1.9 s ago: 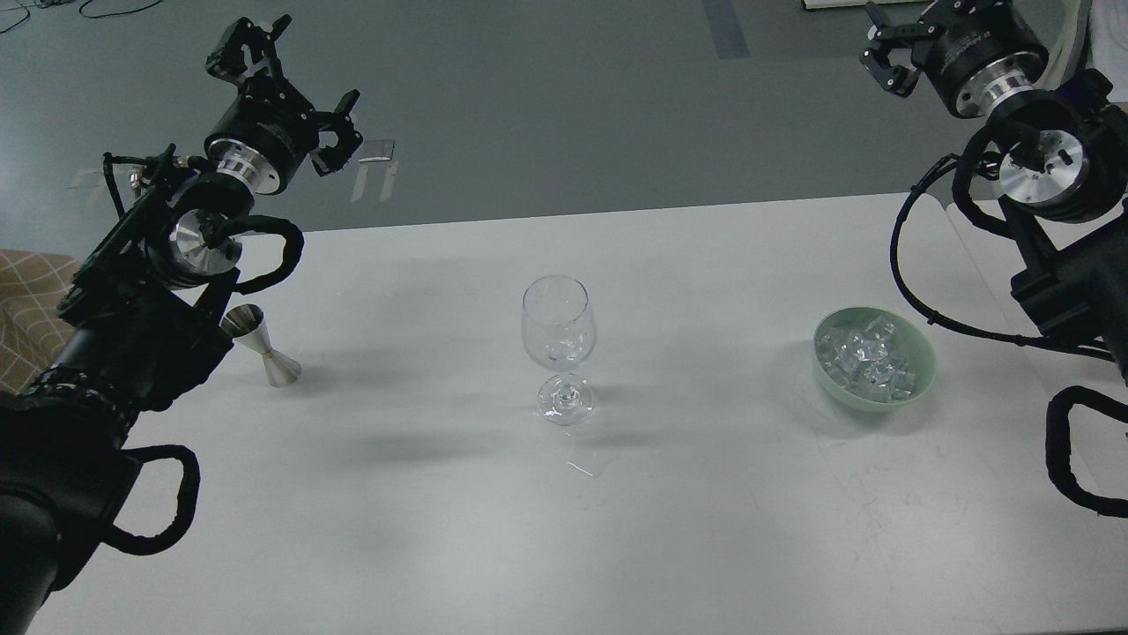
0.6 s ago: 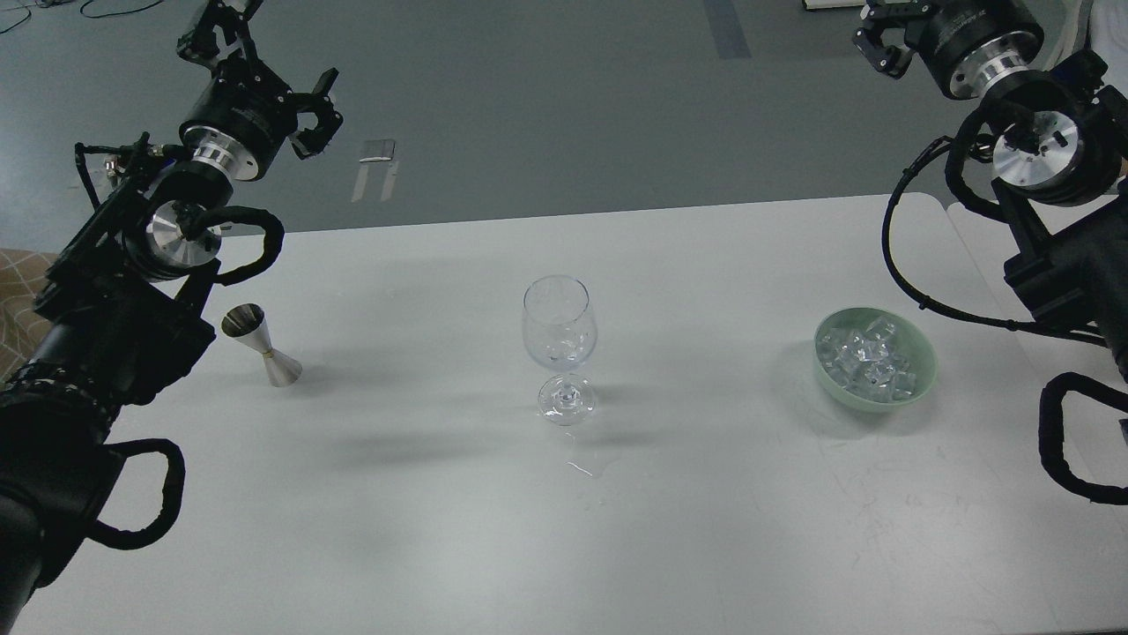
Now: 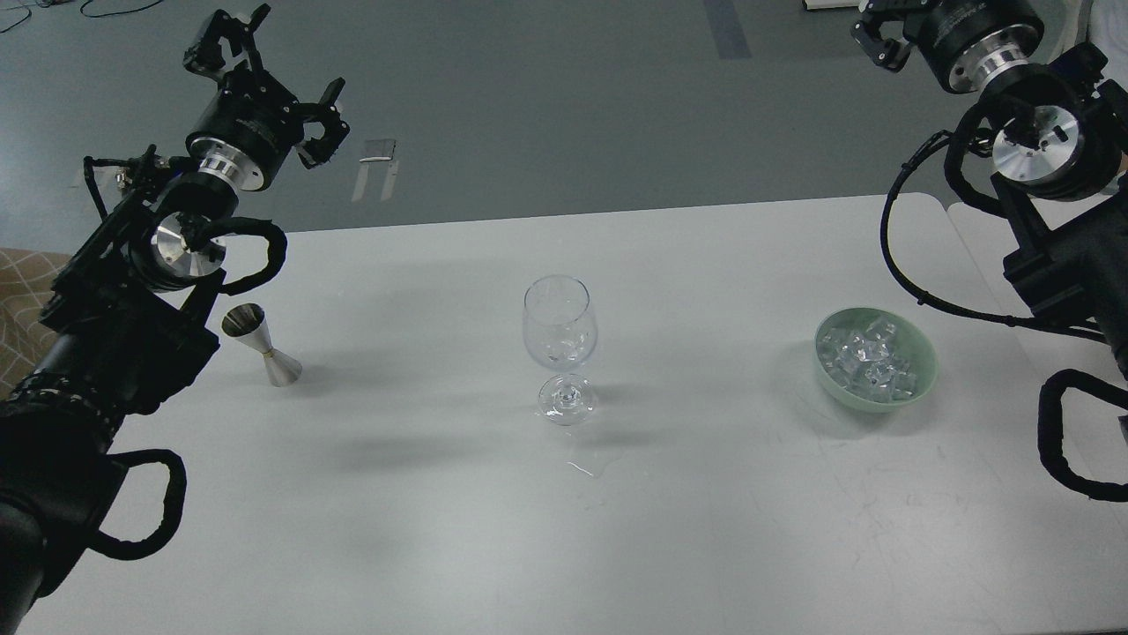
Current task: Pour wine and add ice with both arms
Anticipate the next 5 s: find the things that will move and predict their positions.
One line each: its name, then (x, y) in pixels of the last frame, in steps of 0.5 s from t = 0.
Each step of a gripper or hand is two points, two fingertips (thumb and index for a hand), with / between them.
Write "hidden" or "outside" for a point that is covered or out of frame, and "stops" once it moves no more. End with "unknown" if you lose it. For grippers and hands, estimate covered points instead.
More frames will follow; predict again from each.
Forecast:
robot's left gripper: (266, 12)/(335, 79) (270, 5)/(339, 72) outside/(344, 63) outside/(348, 70) (260, 124)/(263, 184) (295, 289)/(259, 308) (293, 385)/(256, 398) (278, 398)/(238, 413) (301, 394)/(255, 393) (292, 383)/(241, 382) (232, 316)/(205, 346)
robot's right gripper: outside outside outside outside/(868, 0) outside/(874, 19) outside/(875, 35) outside/(880, 32) outside/(884, 27) outside/(895, 31) outside/(900, 30) outside/(903, 41)

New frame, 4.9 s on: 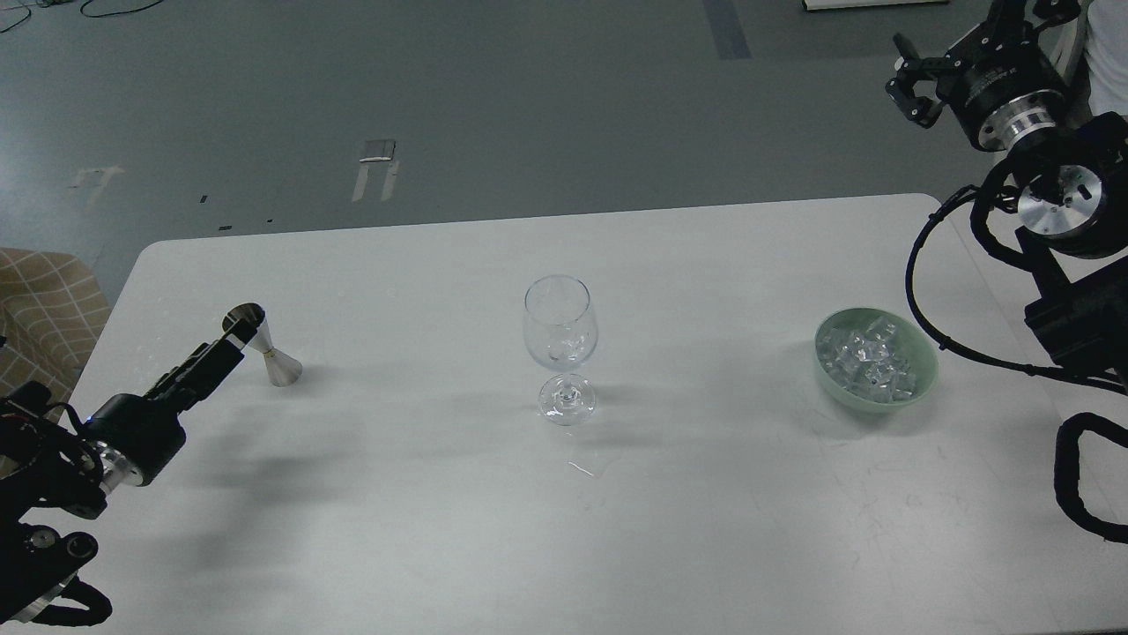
robot's left gripper: (247, 324)/(213, 347) (113, 253)/(152, 314) (51, 252)/(120, 307) (31, 240)/(107, 296) (54, 299)/(134, 347) (146, 334)/(219, 376) (168, 351)/(227, 370) (184, 363)/(233, 377) (214, 369)/(263, 387) (215, 364)/(261, 378) (226, 366)/(270, 379)
robot's right gripper: outside/(901, 41) outside/(904, 45) outside/(904, 47) outside/(911, 48) outside/(909, 55) outside/(907, 67) outside/(906, 66) outside/(906, 69) stops

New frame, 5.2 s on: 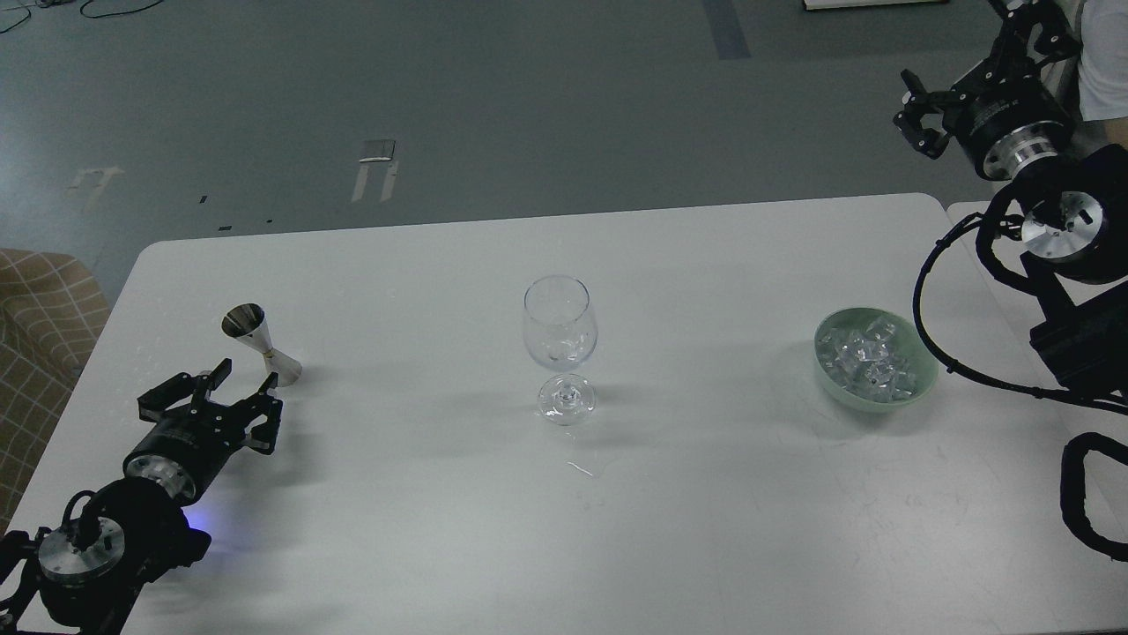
steel jigger: (263, 346) (263, 346) (263, 346) (265, 344) (268, 343) (272, 340) (277, 339) (278, 325) (280, 305) (287, 282) (336, 282)
human hand on the left: outside outside outside outside outside outside outside outside (969, 115)/(966, 136) (958, 97)/(958, 122) (935, 84)/(933, 107)
human hand on the right: outside outside outside outside outside outside outside outside (1075, 99)/(1084, 122) (1028, 91)/(1032, 112) (955, 85)/(959, 105)
robot's left gripper: (229, 365)/(272, 378) (235, 358)/(277, 370) (248, 352)/(290, 363) (247, 341)/(286, 352) (259, 335)/(292, 344) (267, 323)/(299, 331) (276, 320)/(302, 326) (286, 313)/(303, 317) (286, 294)/(299, 297) (298, 264)/(308, 267) (365, 267)/(365, 267)

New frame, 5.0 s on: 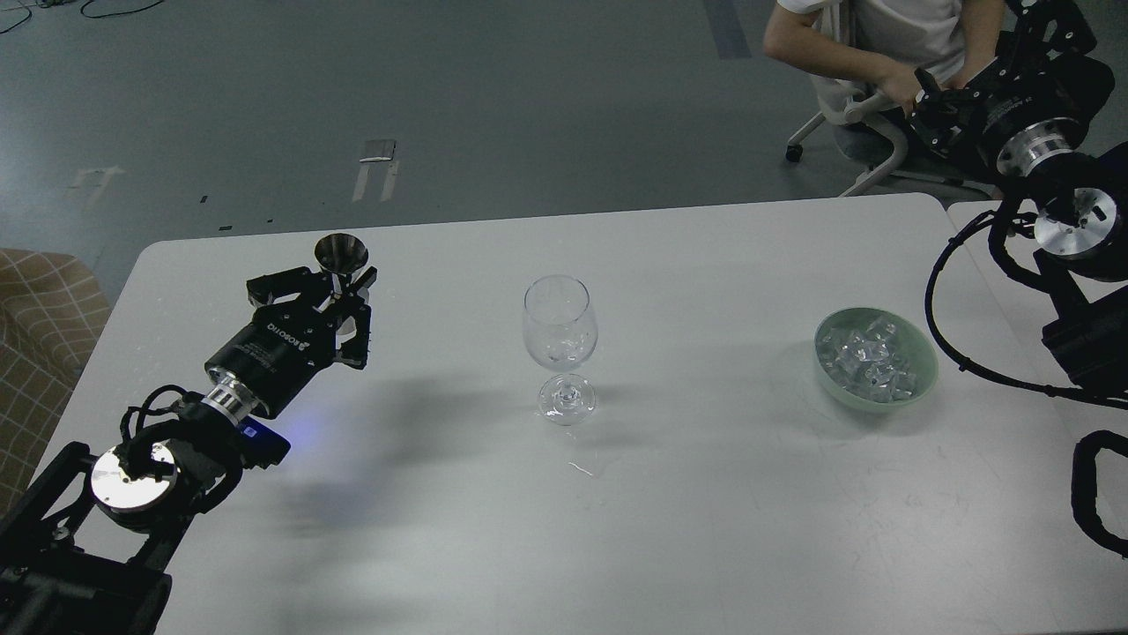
steel jigger: (340, 282) (381, 277) (422, 271) (478, 259) (483, 277) (489, 270) (495, 275) (499, 274) stops
human hand on the left: (932, 83)/(931, 106) (918, 65)/(925, 84) (903, 47)/(920, 61) (907, 48)/(928, 65) (920, 62)/(938, 85) (923, 69)/(941, 94) (922, 74)/(939, 101) (922, 79)/(937, 107) stops
human hand on the right: (948, 85)/(952, 104) (921, 80)/(921, 99) (894, 75)/(889, 94) (882, 76)/(875, 94) (894, 85)/(885, 104) (899, 92)/(890, 111) (896, 98)/(886, 118) (894, 103)/(884, 125) stops
robot's left gripper: (368, 267)/(368, 267) (390, 247)/(390, 247) (447, 250)/(447, 250) (505, 247)/(505, 247) (507, 268)/(507, 268) (508, 262)/(508, 262) (510, 262)/(510, 262) (514, 254)/(514, 254) stops
robot's right gripper: (1002, 4)/(923, 74) (1018, 24)/(940, 92) (1033, 24)/(953, 92) (1039, 31)/(958, 98) (1051, 36)/(968, 102) (1050, 41)/(968, 106) (1047, 53)/(966, 117) (1049, 53)/(968, 117) (1045, 57)/(965, 121) (1045, 56)/(965, 120) (1043, 68)/(963, 130)

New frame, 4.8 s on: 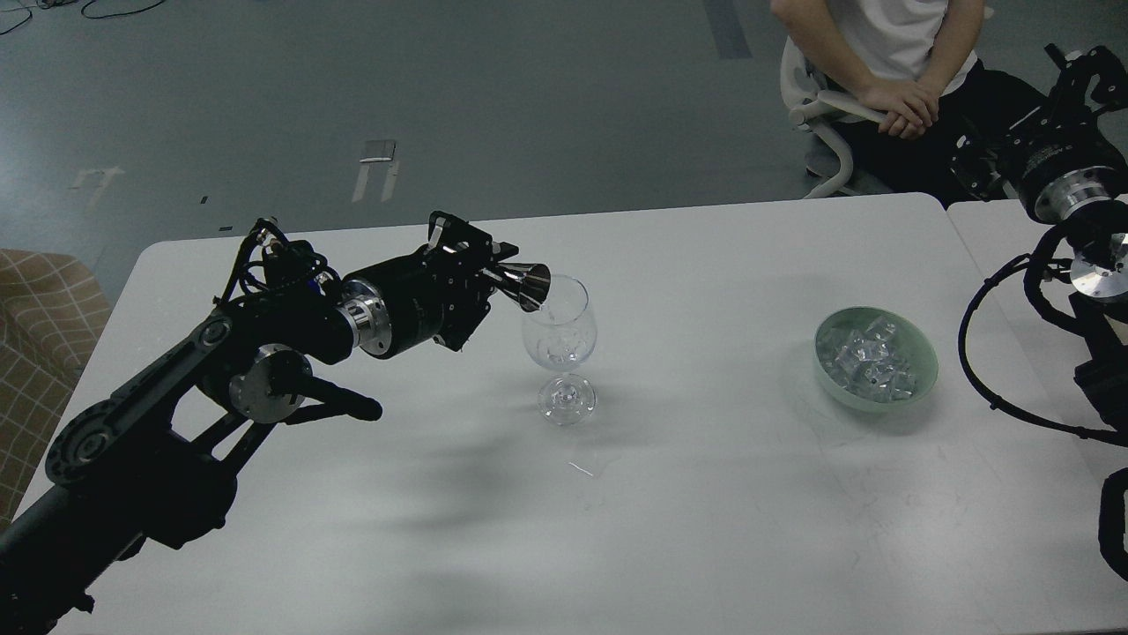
steel jigger: (504, 275) (502, 258) (509, 250) (515, 242) (515, 240) (517, 242) (523, 245) (519, 238) (487, 192) (391, 133) (266, 178)
human hand on the left: (920, 86)/(936, 115) (920, 86)/(936, 115) (921, 86)/(937, 115) (921, 85)/(937, 115) outside outside outside (906, 0)/(916, 0) stops
robot's left gripper: (509, 254)/(509, 254) (504, 235)/(504, 235) (518, 215)/(518, 215) (517, 211)/(517, 211) (519, 202)/(519, 202) (526, 207)/(526, 207) (536, 214)/(536, 214) (531, 209)/(531, 209) (493, 162)/(493, 162) (413, 113)/(414, 115) (274, 176)/(280, 179)
robot's right gripper: (1045, 58)/(964, 122) (1038, 70)/(959, 132) (1038, 69)/(959, 131) (1037, 68)/(959, 131) (1038, 69)/(959, 132) (1037, 70)/(959, 132) (1039, 63)/(960, 126) (1032, 70)/(954, 133) (1022, 74)/(946, 137) (1012, 83)/(937, 145) (1018, 89)/(944, 150)

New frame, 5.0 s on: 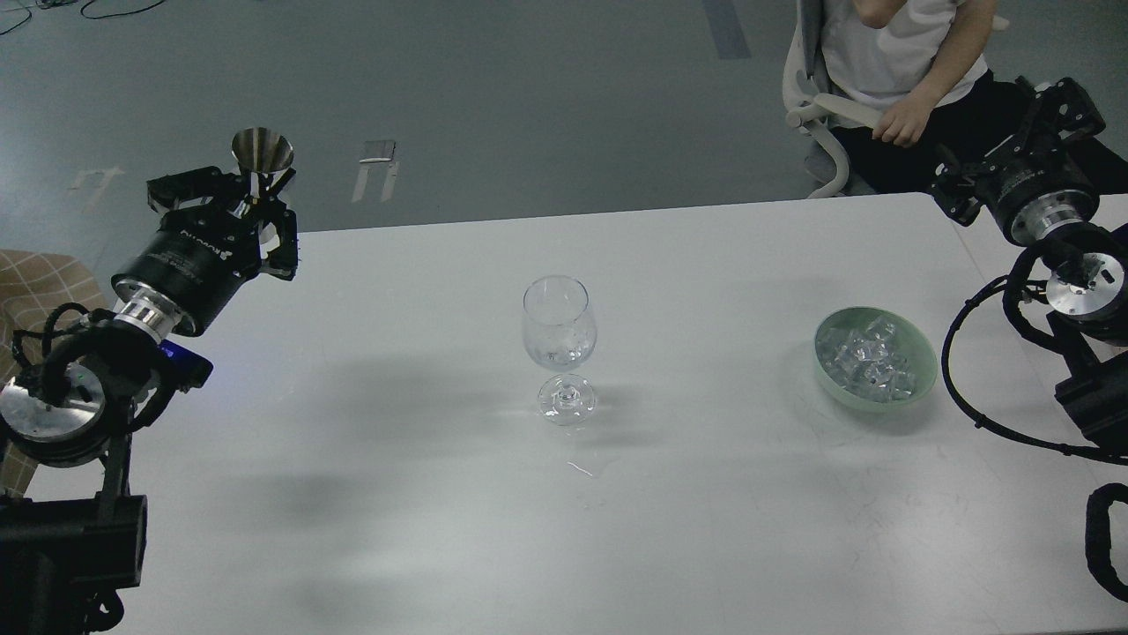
steel jigger: (263, 180) (263, 305) (270, 330) (270, 321) (268, 331) stops
robot's left gripper: (274, 179)/(280, 183) (274, 291)/(279, 293) (279, 318)/(283, 319) (275, 310)/(283, 312) (265, 311)/(287, 317) (245, 306)/(297, 321) (222, 300)/(288, 319) (208, 274)/(277, 296) (160, 206)/(237, 246) (109, 105)/(204, 156) (34, 83)/(146, 130)
robot's right gripper: (1018, 89)/(944, 150) (1019, 112)/(946, 171) (1015, 118)/(943, 176) (1017, 112)/(945, 170) (1018, 111)/(946, 170) (1014, 117)/(942, 175) (1013, 119)/(942, 178) (1019, 121)/(947, 179) (1019, 116)/(947, 175) (1026, 96)/(952, 158) (1060, 71)/(983, 138)

